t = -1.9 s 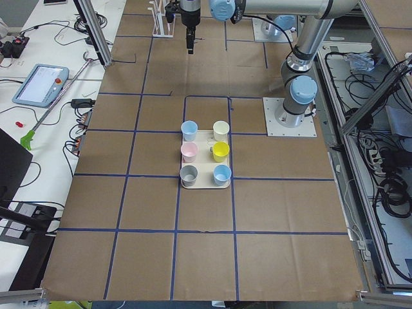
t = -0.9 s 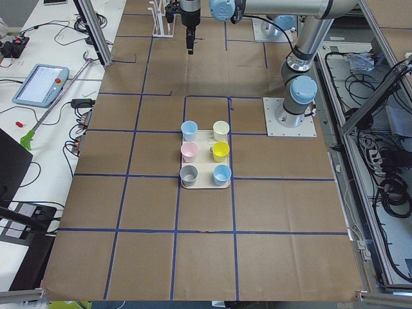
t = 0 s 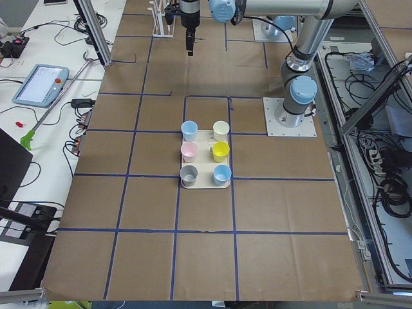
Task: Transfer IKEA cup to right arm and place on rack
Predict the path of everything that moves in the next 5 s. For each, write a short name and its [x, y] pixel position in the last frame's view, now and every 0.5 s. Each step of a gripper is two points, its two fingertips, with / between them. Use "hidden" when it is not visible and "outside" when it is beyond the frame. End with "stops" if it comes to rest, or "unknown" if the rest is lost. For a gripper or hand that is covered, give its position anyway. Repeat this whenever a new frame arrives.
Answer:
light blue cup: [189, 131] [189, 131] [189, 131] [189, 131] [189, 131] [189, 131] [189, 131] [189, 131] [189, 131] [189, 124] [188, 116]
robot's left gripper: [191, 56]/[193, 43] [189, 73]/[191, 59] [192, 96]/[192, 80] [191, 108]/[191, 92] [189, 119]/[190, 104] [187, 126]/[188, 111] [189, 129]/[189, 114] [191, 131]/[191, 116] [191, 128]/[191, 121] [190, 124]/[190, 123] [191, 114]/[191, 114]
robot's right gripper: outside outside outside outside outside outside outside outside outside outside/[181, 1] outside/[186, 0]

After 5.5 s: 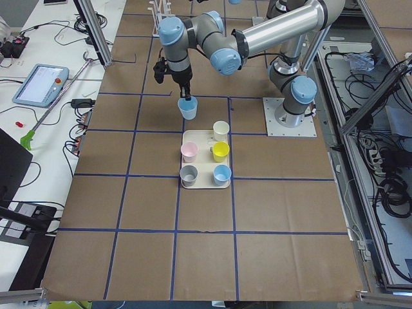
light blue cup: [188, 108] [172, 82] [155, 57] [150, 34] [159, 26] [170, 22] [181, 18] stops
robot's left gripper: [189, 100]/[189, 100] [176, 90]/[177, 89] [157, 56]/[157, 56] [154, 27]/[155, 26] [161, 24]/[162, 24] [180, 21]/[181, 21] [189, 16]/[190, 16] stops
robot's right gripper: outside outside outside outside outside/[192, 2] outside/[195, 9] outside/[197, 13] outside/[194, 12] [186, 3]/[196, 17] [185, 4]/[195, 18] [182, 7]/[193, 20]

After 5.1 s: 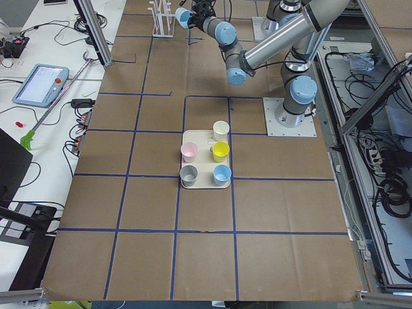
light blue cup: [183, 17] [183, 17] [183, 17] [184, 17] [184, 17] [181, 15] [178, 13] [172, 8] [161, 1] hidden hidden
robot's left gripper: [192, 16]/[192, 15] [192, 15]/[192, 15] [192, 15]/[192, 15] [192, 15]/[192, 15] [190, 15]/[192, 14] [187, 17]/[196, 12] [183, 21]/[198, 11] [175, 31]/[189, 19] [158, 46]/[168, 31] [155, 53]/[160, 39] [179, 54]/[182, 42]
robot's right gripper: [181, 7]/[192, 21] [178, 8]/[189, 22] [177, 10]/[188, 23] [177, 12]/[187, 23] [178, 13]/[186, 23] [178, 14]/[186, 23] [176, 12]/[184, 21] [166, 0]/[173, 10] outside outside outside

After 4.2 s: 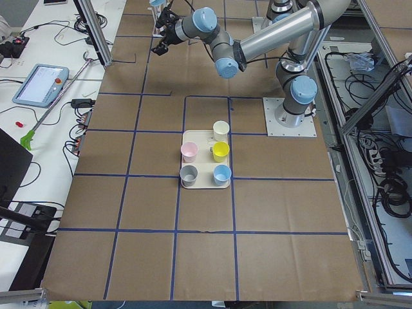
light blue cup: [156, 1] hidden hidden hidden [150, 4] [150, 7] [151, 11] [151, 14] stops
robot's left gripper: [154, 51]/[161, 35] [163, 53]/[167, 40] [190, 54]/[192, 41] [196, 53]/[197, 40] [200, 54]/[200, 41] [208, 77]/[206, 63] [227, 103]/[223, 88] [231, 114]/[228, 98] [228, 121]/[226, 106] [223, 125]/[222, 110] [220, 128]/[219, 113]
robot's right gripper: outside outside outside outside [145, 2]/outside [147, 6]/outside outside outside outside outside outside

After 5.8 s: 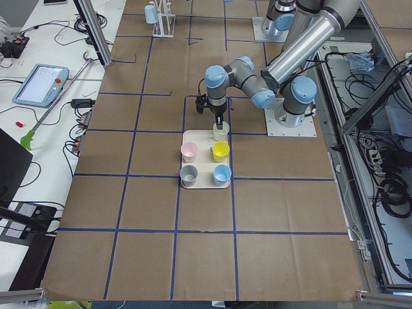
cream cup: [221, 131] [216, 127] [212, 123] [196, 110] [175, 92] [163, 69] [157, 44] [162, 31] [174, 25] [180, 20] [184, 17]
robot's left gripper: [221, 129]/[220, 119] [220, 125]/[220, 124] [214, 120]/[214, 119] [206, 99]/[206, 99] [181, 88]/[181, 88] [159, 53]/[159, 53] [157, 30]/[158, 30] [169, 27]/[169, 27] [182, 22]/[183, 22] [189, 19]/[190, 18] [193, 15]/[193, 15]
robot's right gripper: outside outside outside outside outside outside/[177, 0] outside/[178, 1] outside/[186, 4] outside/[194, 8] outside/[195, 14] [183, 3]/[192, 18]

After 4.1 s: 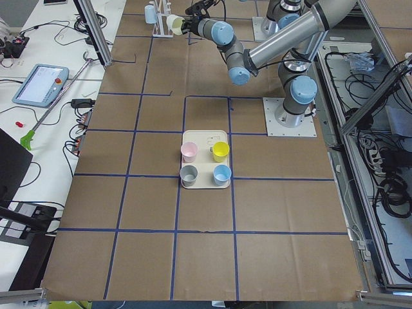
cream cup: [176, 24] [180, 20] [184, 17] stops
robot's left gripper: [184, 22]/[184, 22] [190, 18]/[190, 18] [193, 15]/[193, 15] [193, 15]/[193, 15] [193, 15]/[193, 15] [193, 15]/[193, 14] [193, 14]/[194, 14] [193, 14]/[194, 14] [193, 14]/[193, 14] [190, 15]/[195, 12] [183, 21]/[198, 12]
robot's right gripper: outside/[195, 9] outside/[194, 15] [183, 3]/[191, 18] [180, 2]/[189, 17] [178, 4]/[187, 19] [177, 7]/[186, 22] [177, 8]/[186, 22] [177, 9]/[185, 22] stops

